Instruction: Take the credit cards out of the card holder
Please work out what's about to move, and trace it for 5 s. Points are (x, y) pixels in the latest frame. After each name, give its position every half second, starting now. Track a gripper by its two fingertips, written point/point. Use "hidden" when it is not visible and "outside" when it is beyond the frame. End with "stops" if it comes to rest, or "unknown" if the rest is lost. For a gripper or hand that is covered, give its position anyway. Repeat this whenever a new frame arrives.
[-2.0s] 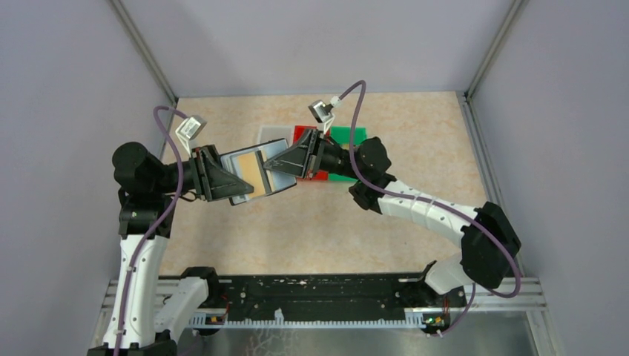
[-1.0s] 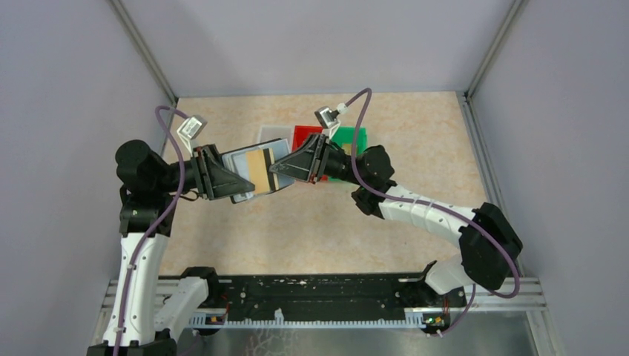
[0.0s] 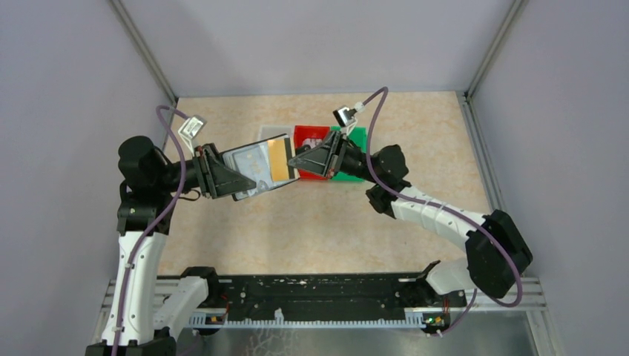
gold card with black stripe: (281, 159) (343, 139) (348, 141) (347, 149) (347, 154) stops
robot's right gripper: (288, 160)/(288, 160) (347, 141)/(347, 141) (352, 147)/(352, 147) (343, 150)/(343, 150) (346, 152)/(346, 152) (348, 144)/(357, 146) (323, 118)/(343, 120) (279, 172)/(285, 163) (274, 172)/(284, 165) (282, 173)/(294, 164) (274, 170)/(276, 168)

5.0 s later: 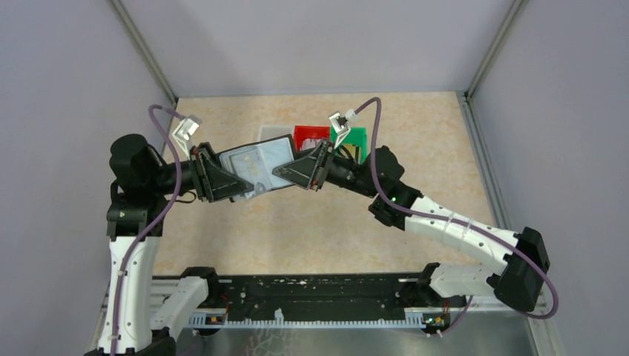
black card holder with clear sleeves: (258, 168) (258, 167) (257, 168) (254, 178) (253, 187) (255, 195) (256, 203) (256, 208) (251, 205) (249, 201) (250, 193)
robot's left gripper: (253, 181)/(253, 186) (253, 179)/(255, 182) (254, 180)/(255, 185) (253, 175)/(256, 183) (253, 180)/(255, 189) (253, 186)/(254, 195) (253, 190)/(254, 197) (255, 196)/(255, 198) (255, 204)/(255, 204) (255, 194)/(255, 194) (253, 187)/(253, 187)
robot's right gripper: (274, 170)/(275, 168) (273, 168)/(273, 168) (272, 169)/(272, 169) (266, 182)/(266, 182) (266, 184)/(266, 184) (268, 195)/(268, 195) (270, 206)/(270, 206) (266, 213)/(266, 213) (259, 208)/(259, 208) (273, 199)/(277, 192) (269, 182)/(269, 178)

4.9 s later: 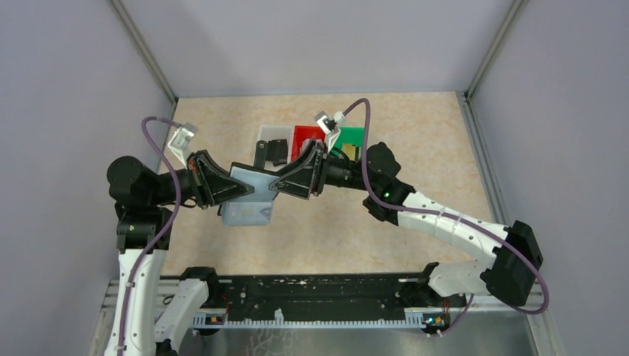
robot's left gripper: (253, 187)/(253, 187) (254, 185)/(254, 185) (255, 183)/(254, 198) (255, 199)/(254, 204) (255, 201)/(255, 204) (254, 199)/(254, 199) (253, 187)/(253, 187) stops
robot's right gripper: (269, 184)/(270, 178) (263, 184)/(263, 181) (258, 187)/(258, 187) (261, 193)/(261, 193) (262, 192)/(262, 192) (259, 189)/(260, 184) (287, 205)/(289, 192) (282, 202)/(286, 186) (279, 205)/(286, 190) (277, 201)/(286, 185) (268, 194)/(277, 174)

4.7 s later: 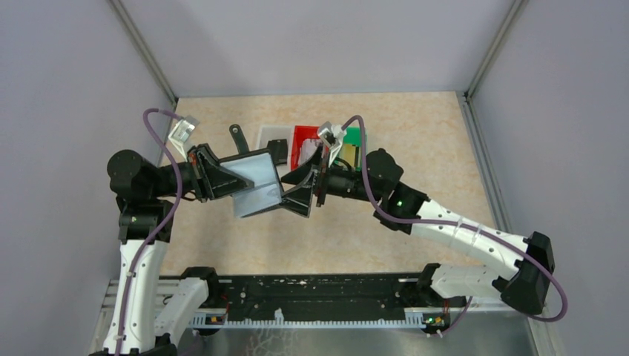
black card holder with clear sleeves: (252, 183) (252, 184) (253, 185) (258, 194) (266, 204) (268, 201) (264, 199) (261, 190) (261, 176) stops
silver card with black stripe: hidden hidden (254, 188) (259, 199) (268, 210) (269, 206) (265, 203) (263, 195) (263, 182) stops
robot's left gripper: (254, 183)/(254, 183) (253, 185)/(253, 185) (254, 182)/(253, 183) (245, 156)/(251, 171) (250, 162)/(251, 181) (252, 186)/(251, 201) (255, 193)/(255, 195) (255, 188)/(255, 188) (257, 172)/(257, 172) stops
robot's right gripper: (272, 199)/(281, 180) (264, 189)/(272, 169) (260, 179)/(260, 179) (264, 183)/(264, 183) (273, 200)/(273, 200) (271, 194)/(271, 194) (262, 194)/(262, 194) (276, 189)/(275, 180) (307, 179)/(305, 160) (274, 196)/(273, 189) (271, 187)/(268, 183)

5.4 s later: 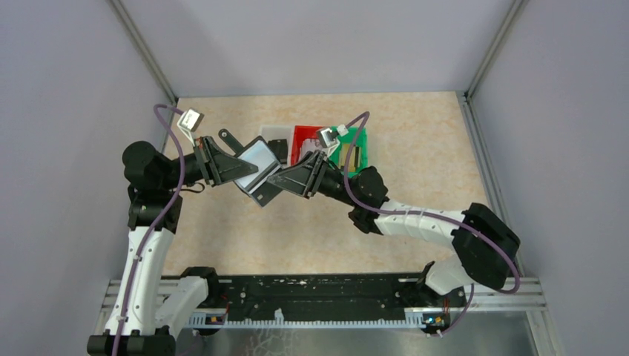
robot's left gripper: (257, 168)/(257, 168) (257, 169)/(257, 169) (258, 170)/(258, 170) (257, 171)/(257, 171) (257, 169)/(256, 170) (255, 166)/(255, 166) (254, 165)/(254, 165) (252, 164)/(252, 164) (249, 160)/(249, 160) (248, 159)/(248, 159) (245, 156)/(245, 156)

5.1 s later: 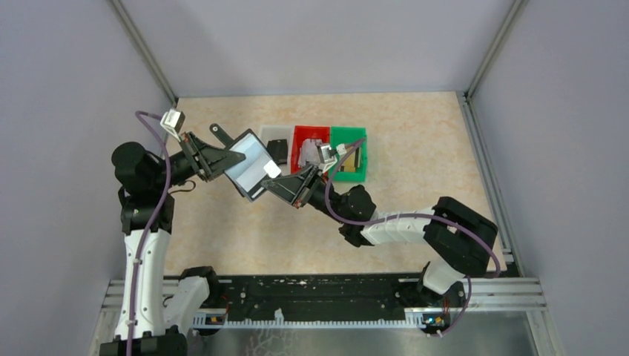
black card holder with clear sleeves: (250, 164) (248, 167) (246, 171) (246, 173) (248, 174) (250, 177) (250, 185) (250, 189) (250, 186) (251, 183) (252, 181)
silver card with black stripe: (264, 178) (283, 171) (302, 158) (310, 152) (312, 153) (313, 154) (313, 154) (313, 154) hidden hidden hidden
robot's left gripper: (244, 155)/(244, 155) (238, 150)/(238, 150) (241, 161)/(241, 161) (243, 167)/(243, 167) (244, 167)/(244, 167) (244, 168)/(244, 168) (244, 181)/(244, 181) (244, 184)/(244, 184) (243, 187)/(243, 187) (245, 181)/(242, 196) (245, 181)/(245, 203)
robot's right gripper: (262, 181)/(262, 181) (300, 178)/(300, 178) (315, 154)/(315, 154) (307, 149)/(307, 149) (313, 147)/(318, 147) (309, 132)/(332, 128) (282, 182)/(287, 152) (254, 205)/(257, 178) (245, 195)/(245, 191) (243, 191)/(243, 191) (251, 167)/(251, 167)

